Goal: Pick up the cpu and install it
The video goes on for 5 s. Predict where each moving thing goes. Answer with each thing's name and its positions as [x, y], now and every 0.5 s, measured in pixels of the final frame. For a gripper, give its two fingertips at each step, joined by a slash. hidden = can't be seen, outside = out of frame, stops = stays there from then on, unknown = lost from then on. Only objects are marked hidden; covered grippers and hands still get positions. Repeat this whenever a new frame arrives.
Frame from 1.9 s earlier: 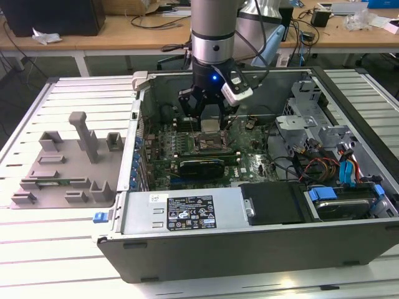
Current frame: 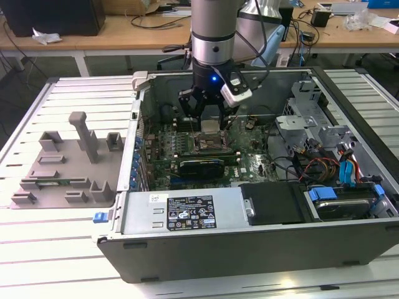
gripper: [220, 128]/[201, 129] [220, 129]/[201, 128] [220, 131]/[202, 127] [220, 132]/[202, 127] [220, 132]/[203, 126] [219, 133]/[203, 126] [219, 134]/[204, 126] [218, 135]/[204, 126] stops

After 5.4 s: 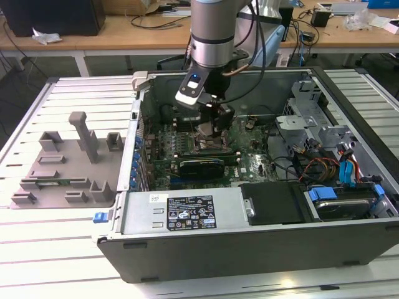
square silver CPU: [209, 129] [209, 129] [209, 130] [209, 130] [209, 133] [210, 136] [210, 137] stops
gripper: [216, 137]/[207, 125] [215, 137]/[207, 126] [213, 138]/[208, 126] [212, 140]/[209, 127] [214, 143]/[212, 131] [214, 145]/[212, 132] [214, 147]/[212, 134] [213, 146]/[212, 134] [213, 147]/[211, 135] stops

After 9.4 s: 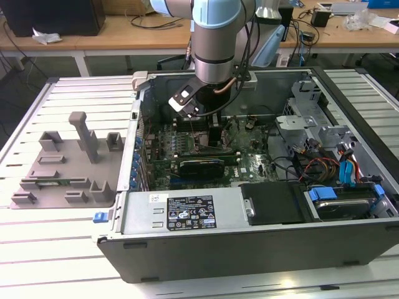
gripper: [213, 146]/[211, 132] [212, 143]/[211, 136] [212, 140]/[212, 139] [211, 140]/[211, 139] [211, 140]/[211, 140] [211, 141]/[211, 141] [211, 141]/[211, 141] [211, 139]/[211, 139] [211, 133]/[211, 133] [212, 125]/[212, 125] [213, 117]/[213, 117]

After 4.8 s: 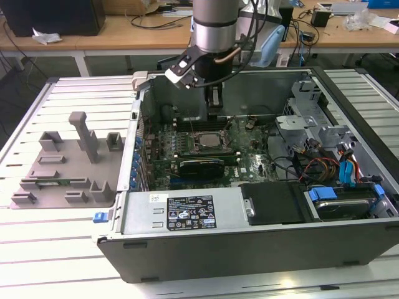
gripper: [212, 120]/[212, 120] [213, 116]/[213, 116] [213, 116]/[213, 115] [213, 116]/[213, 115] [214, 115]/[214, 115] [226, 115]/[226, 115] [233, 115]/[233, 115] [242, 115]/[242, 115] [246, 117]/[246, 116] [247, 120]/[247, 120] [247, 123]/[247, 123]

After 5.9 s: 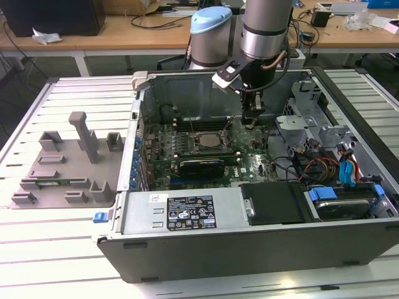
metal CPU socket load plate: [228, 128] [227, 128] [226, 128] [218, 134] [209, 140] stops
gripper: [246, 125]/[246, 125] [245, 125]/[245, 125] [239, 125]/[239, 125] [228, 125]/[228, 125] [227, 125]/[227, 125] [225, 125]/[225, 125] [223, 126]/[223, 126] [220, 128]/[220, 128] [217, 130]/[217, 130] stops

